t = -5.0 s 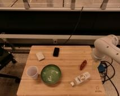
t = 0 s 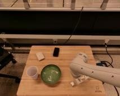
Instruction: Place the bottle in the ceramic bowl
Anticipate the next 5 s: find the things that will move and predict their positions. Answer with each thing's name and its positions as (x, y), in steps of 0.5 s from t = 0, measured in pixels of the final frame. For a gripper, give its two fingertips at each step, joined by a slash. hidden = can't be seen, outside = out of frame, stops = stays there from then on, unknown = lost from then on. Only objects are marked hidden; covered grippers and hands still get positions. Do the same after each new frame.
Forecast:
robot gripper: (71, 68)/(78, 81) (71, 68)/(78, 81) (71, 69)/(78, 82) (71, 69)/(78, 83) (71, 69)/(78, 83) (71, 69)/(79, 84) (70, 70)/(79, 84) (70, 70)/(79, 85) (70, 70)/(79, 85) (76, 69)/(84, 84) (79, 69)/(87, 83)

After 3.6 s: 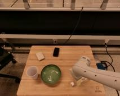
clear plastic bottle with white cap: (81, 79) (81, 79) (81, 79) (81, 79) (81, 79) (80, 78) (79, 77) (73, 73) (64, 72) (56, 72) (52, 72)
robot gripper: (70, 70)/(79, 85) (70, 70)/(79, 85) (78, 69)/(85, 83) (79, 70)/(87, 83) (80, 71)/(87, 83) (82, 73)/(86, 80) (81, 71)/(85, 79) (74, 68)/(79, 75) (65, 67)/(70, 73) (56, 67)/(62, 72) (51, 68)/(58, 72)

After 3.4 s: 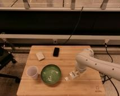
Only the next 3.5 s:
clear plastic bottle with white cap: (74, 74) (65, 72) (57, 72) (53, 72) (49, 73) (49, 74) (49, 74) (49, 76)
robot gripper: (76, 68)/(81, 75) (66, 67)/(71, 73) (57, 67)/(63, 72) (52, 68)/(59, 72) (48, 69)/(56, 72) (48, 69)/(56, 73) (48, 69)/(56, 73) (46, 67)/(58, 74)

